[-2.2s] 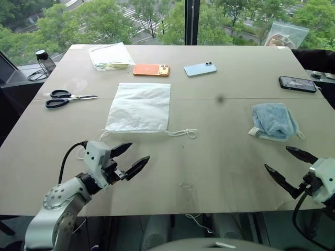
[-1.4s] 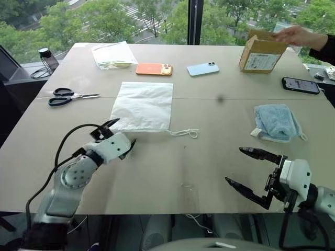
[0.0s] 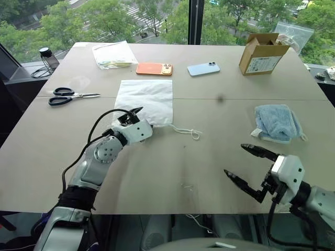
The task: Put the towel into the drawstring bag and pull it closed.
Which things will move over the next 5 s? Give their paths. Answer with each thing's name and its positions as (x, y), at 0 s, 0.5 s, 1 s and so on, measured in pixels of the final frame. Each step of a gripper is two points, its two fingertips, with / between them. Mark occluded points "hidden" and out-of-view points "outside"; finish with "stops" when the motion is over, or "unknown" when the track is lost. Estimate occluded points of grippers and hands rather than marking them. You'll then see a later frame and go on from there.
white drawstring bag: (144, 104) (153, 105) (172, 107) (179, 105) (180, 105) (180, 104) (178, 95) (186, 69) (210, 50) (206, 48) (190, 69)
blue towel: (275, 122) (274, 122) (271, 121) (256, 125) (227, 133) (209, 132) (193, 126) (193, 110) (206, 95) (204, 94) (194, 102)
brown cardboard box: (262, 54) (261, 54) (257, 53) (254, 53) (255, 52) (255, 51) stops
left gripper: (143, 107)/(152, 125) (157, 116)/(161, 120) (183, 115)/(182, 116) (193, 108)/(192, 111) (195, 109)/(194, 111) (199, 115)/(197, 117) (199, 119)/(199, 121) (198, 119)/(198, 120) (206, 112)/(205, 114) (200, 107)/(199, 108) (199, 113)/(198, 115)
right gripper: (241, 145)/(224, 169) (262, 132)/(245, 145) (280, 117)/(270, 119) (253, 125)/(250, 127) (226, 134)/(225, 136) (208, 130)/(206, 133) (193, 123)/(192, 126) (195, 110)/(193, 112) (205, 98)/(203, 100) (205, 97)/(203, 100) (197, 106)/(194, 109)

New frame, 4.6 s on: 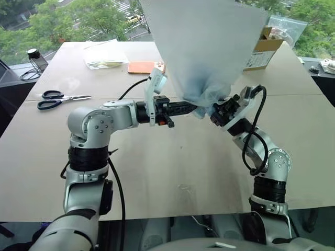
white drawstring bag: (204, 47) (186, 75) (177, 93) (182, 89) (185, 76) (194, 90) (199, 95) (200, 93) (199, 90) (198, 90) (203, 98)
blue towel: (203, 94) (192, 105) (189, 111) (190, 107) (182, 99) (189, 112) (194, 116) (198, 115) (199, 112) (199, 112) (197, 115)
left gripper: (198, 106)/(197, 107) (199, 115)/(199, 117) (195, 114)/(195, 116) (189, 105)/(188, 106) (191, 108)/(190, 110) (187, 103)/(186, 105) (189, 100)/(189, 102) (196, 101)/(195, 103) (201, 101)/(200, 103) (200, 100)/(199, 102) (192, 96)/(195, 100)
right gripper: (205, 98)/(203, 100) (195, 109)/(192, 111) (197, 113)/(190, 118) (199, 109)/(189, 115) (185, 105)/(182, 109) (200, 115)/(189, 125) (208, 123)/(194, 134) (210, 116)/(198, 128) (206, 111)/(197, 120) (205, 116)/(199, 120) (210, 103)/(206, 105)

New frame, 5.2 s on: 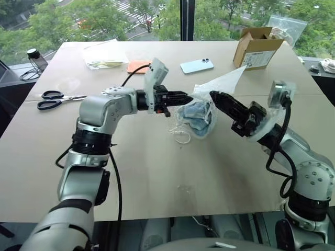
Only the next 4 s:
white drawstring bag: (206, 102) (210, 104) (205, 94) (192, 79) (189, 84) (186, 90) (199, 68) (201, 71) (212, 84)
blue towel: (196, 117) (200, 121) (197, 104) (186, 80) (181, 85) (175, 91) (197, 83) (199, 85) (211, 89)
brown cardboard box: (257, 49) (261, 50) (263, 51) (263, 50) (264, 48) (264, 46) (263, 50) stops
left gripper: (188, 94)/(193, 98) (175, 123)/(180, 133) (167, 100)/(171, 105) (148, 60)/(150, 62) (150, 53)/(152, 55) (151, 46)/(154, 48) (132, 23)/(135, 25) (134, 42)/(137, 44) (125, 59)/(127, 61)
right gripper: (211, 92)/(209, 93) (216, 89)/(214, 90) (238, 60)/(235, 62) (266, 25)/(264, 27) (270, 39)/(268, 41) (274, 52)/(271, 54) outside (319, 61)/(317, 63) outside

